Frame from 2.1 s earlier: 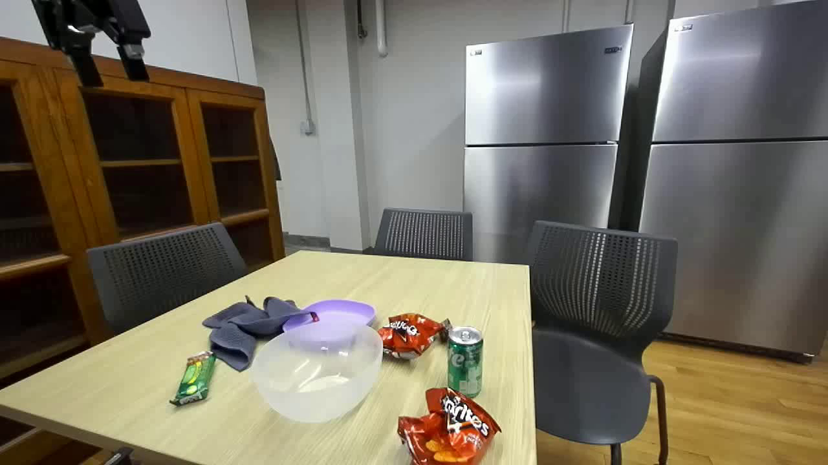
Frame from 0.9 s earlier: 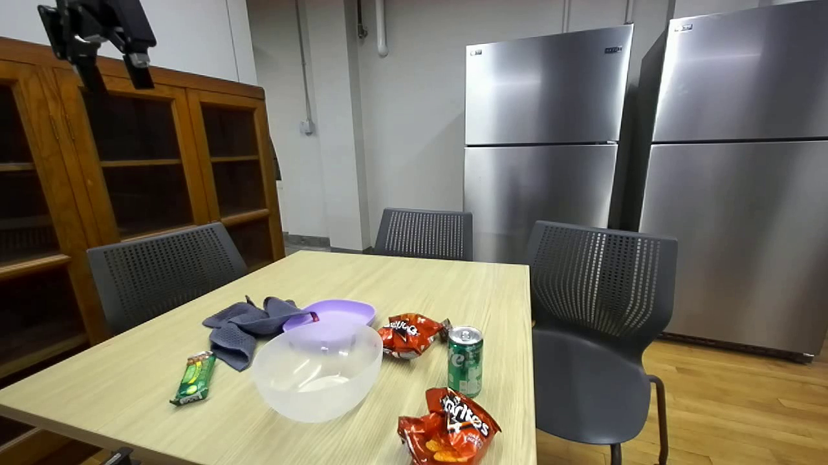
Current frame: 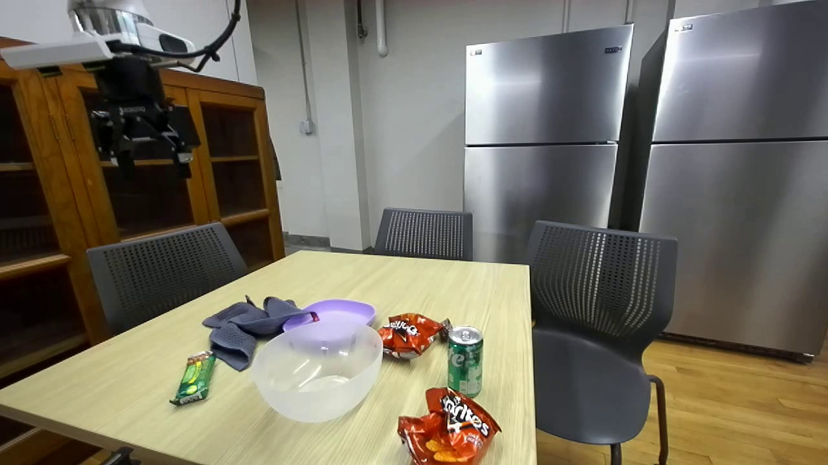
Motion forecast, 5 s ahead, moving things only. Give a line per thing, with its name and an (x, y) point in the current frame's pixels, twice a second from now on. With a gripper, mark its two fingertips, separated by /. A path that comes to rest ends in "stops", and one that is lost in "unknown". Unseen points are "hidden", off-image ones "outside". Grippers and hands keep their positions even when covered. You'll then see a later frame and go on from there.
gripper: (187, 178)/(135, 181) (197, 229)/(139, 234) (198, 274)/(137, 282) (199, 279)/(137, 287) (199, 279)/(137, 287) (202, 286)/(141, 296) (212, 317)/(152, 334) (222, 337)/(165, 356) (219, 351)/(163, 371) (215, 360)/(159, 381) (218, 364)/(163, 385)

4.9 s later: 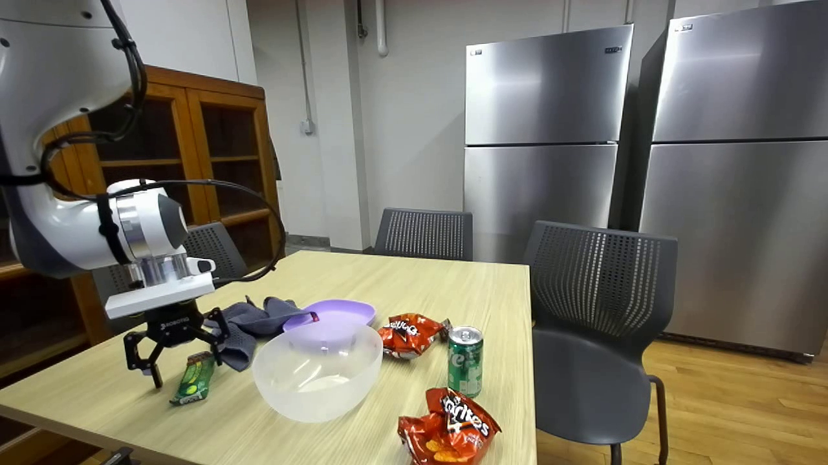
green snack bar: (194, 378) (193, 379) (185, 382) (190, 374) (211, 345) (241, 322) (268, 305) (290, 301) (306, 305) (311, 309) (314, 312)
gripper: (217, 363)/(163, 384) (214, 370)/(168, 387) (198, 377)/(173, 387) (203, 372)/(178, 382) (226, 343)/(201, 353) (254, 320)/(232, 328) (280, 302)/(260, 309) (301, 299)/(282, 305) (320, 305)/(302, 308) (324, 313)/(306, 314) (326, 312)/(306, 313)

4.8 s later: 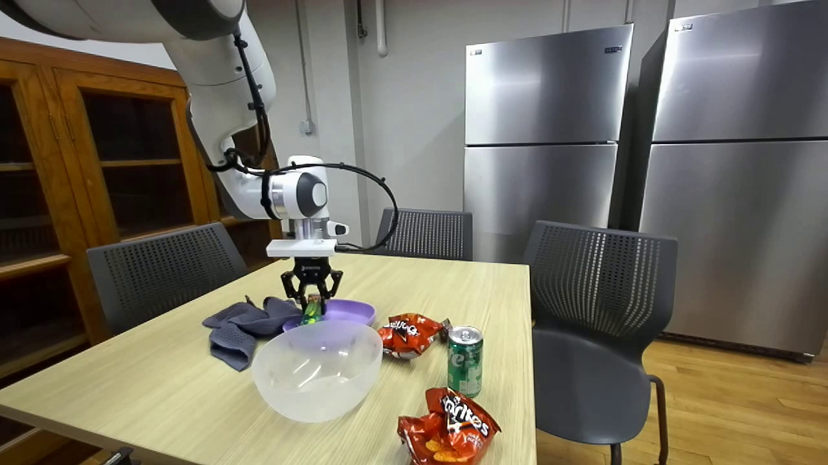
gripper: (324, 313)/(307, 314) (331, 308)/(299, 309) (331, 298)/(294, 300) (352, 291)/(314, 293) (382, 306)/(342, 307) (400, 314)/(359, 314) (414, 316)/(373, 315) (422, 317)/(381, 316) (425, 322)/(384, 320) stops

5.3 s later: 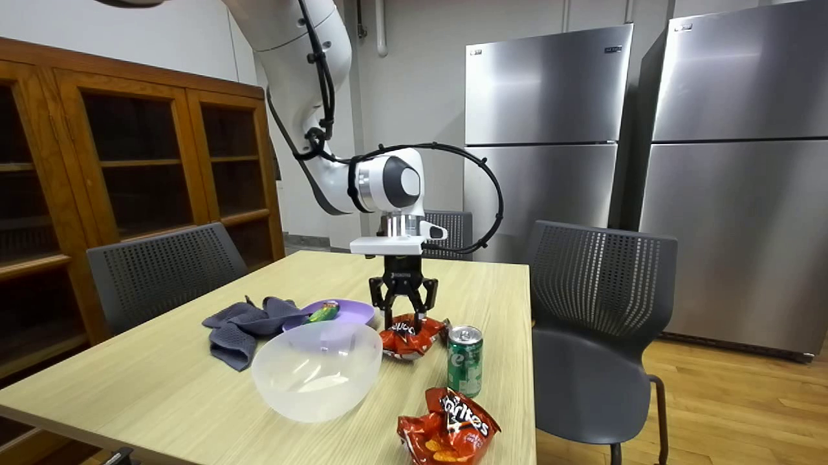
red Doritos bag: (409, 337) (407, 337) (405, 333) (397, 314) (385, 294) (357, 289) (327, 310) (319, 354) (317, 371) stops
gripper: (418, 332)/(390, 330) (404, 334)/(399, 333) (400, 330)/(400, 330) (394, 312)/(393, 312) (385, 289)/(385, 289) (358, 279)/(357, 280) (321, 300)/(320, 300) (306, 322)/(303, 322) (320, 318)/(284, 323) (329, 312)/(273, 318) (329, 313)/(273, 319)

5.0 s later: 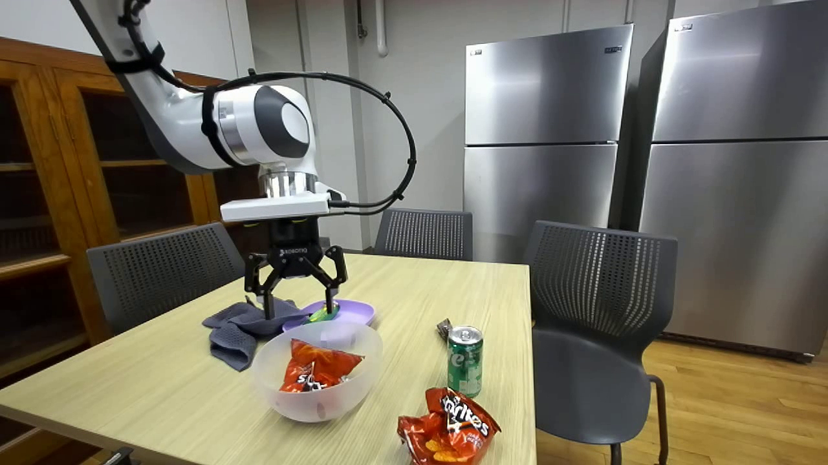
gripper: (329, 313)/(273, 319) (329, 313)/(273, 319) (340, 313)/(285, 317) (391, 320)/(330, 318) (429, 336)/(362, 339) (444, 362)/(376, 378) (442, 388)/(376, 408) (449, 402)/(383, 424) (449, 417)/(381, 438) (440, 442)/(370, 462) (444, 434)/(375, 453)

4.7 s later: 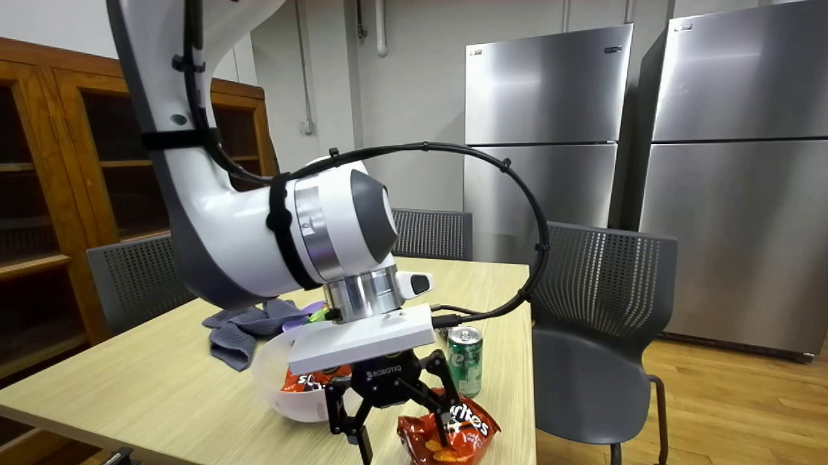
red Doritos bag: (448, 433) (448, 433) (448, 433) (448, 433) (448, 432) (452, 431) (455, 430) (458, 413) (452, 376) (432, 340) (393, 319)
gripper: (441, 443)/(371, 462) (445, 429)/(378, 447) (452, 419)/(386, 435) (455, 423)/(391, 439) (446, 432)/(405, 442) (427, 439)/(423, 440) (426, 437)/(425, 437) (431, 411)/(430, 411) (435, 374)/(433, 375) (408, 336)/(407, 337) (372, 313)/(371, 314)

